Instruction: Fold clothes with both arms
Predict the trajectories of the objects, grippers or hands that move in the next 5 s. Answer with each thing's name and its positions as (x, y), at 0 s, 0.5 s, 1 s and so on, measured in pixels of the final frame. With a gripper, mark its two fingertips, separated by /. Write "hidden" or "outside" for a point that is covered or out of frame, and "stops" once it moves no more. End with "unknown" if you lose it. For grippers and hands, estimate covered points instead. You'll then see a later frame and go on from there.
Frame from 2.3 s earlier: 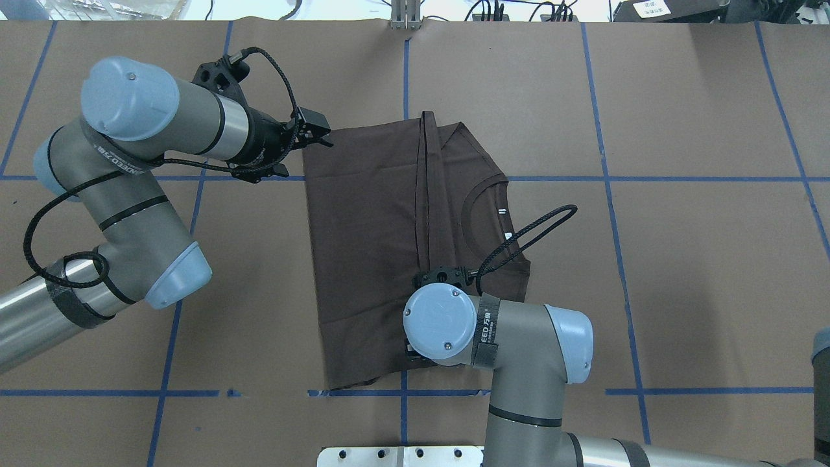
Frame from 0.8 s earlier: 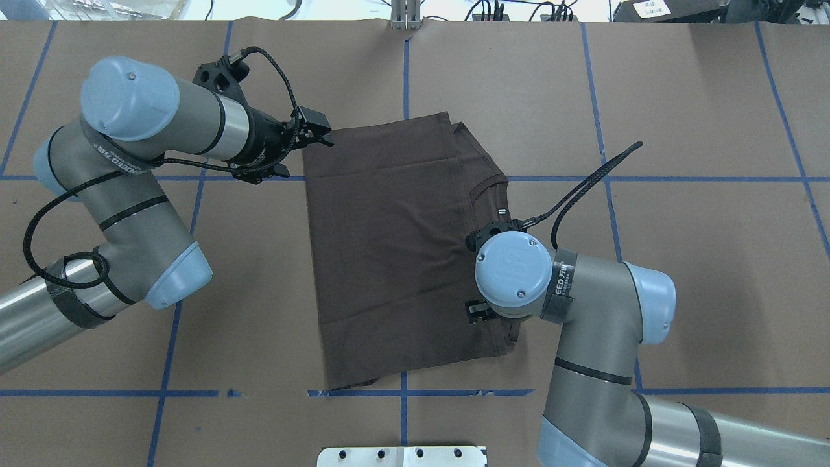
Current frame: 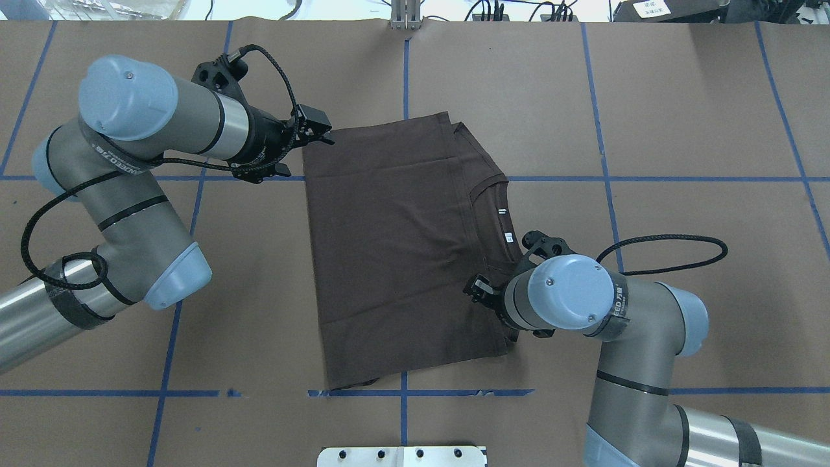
dark brown t-shirt: (410, 249) (410, 249) (410, 249) (410, 250) (410, 252) (410, 254) (413, 263) (415, 270) stops
robot's left gripper: (290, 170)/(330, 140) (292, 169)/(331, 138) (293, 170)/(332, 139) (293, 171)/(332, 139) (292, 171)/(331, 139) (295, 178)/(333, 145) (318, 297)/(355, 264) (300, 383)/(335, 354) (300, 404)/(332, 381) (307, 412)/(331, 395) (318, 406)/(321, 405)
robot's right gripper: (476, 297)/(517, 320) (484, 308)/(519, 334) (488, 317)/(519, 341) (490, 325)/(516, 344) (499, 345)/(501, 346) (497, 346)/(498, 347) (496, 362)/(498, 363) stops

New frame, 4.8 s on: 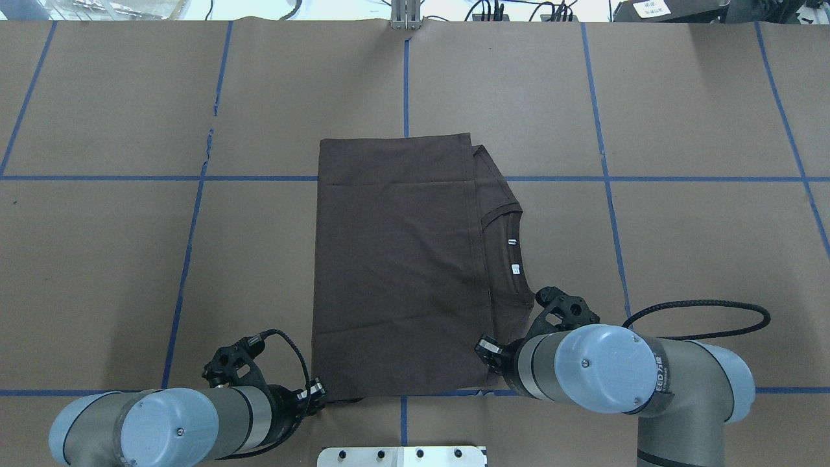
dark brown t-shirt: (415, 270) (416, 273) (419, 280) (422, 286) (423, 288) (423, 288) (423, 289) (423, 274) (424, 252) (425, 230) (423, 220)
robot's left gripper: (312, 410)/(326, 400) (322, 405)/(322, 405) (317, 408)/(317, 407) (315, 411)/(332, 400) (315, 414)/(338, 398) (316, 421)/(338, 406) (332, 420)/(334, 419) (338, 397)/(339, 397) (330, 252)/(331, 251) (334, 188)/(335, 188) (327, 136)/(333, 133)
robot's right gripper: (495, 367)/(496, 367) (494, 367)/(495, 368) (501, 380)/(502, 381) (501, 382)/(503, 383) (501, 383)/(503, 384) (501, 383)/(503, 384) (501, 384)/(502, 385) (499, 375)/(500, 376) (502, 256)/(503, 257) (494, 183)/(495, 184) (474, 130)/(482, 136)

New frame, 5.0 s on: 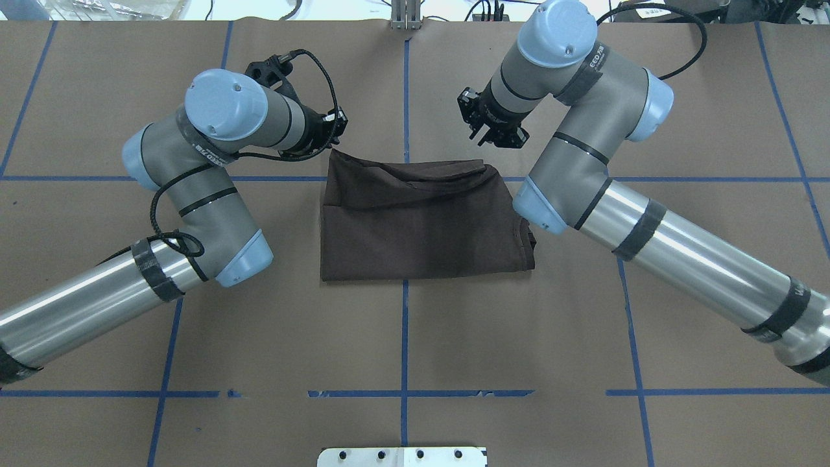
robot's left gripper: (330, 142)/(334, 139) (292, 112)/(324, 95) (210, 139)/(254, 134) (40, 128)/(86, 147) outside outside outside outside outside outside outside
robot's right gripper: (474, 135)/(481, 141) (483, 77)/(513, 100) (578, 85)/(619, 108) (753, 113)/(799, 118) outside outside outside outside outside stops

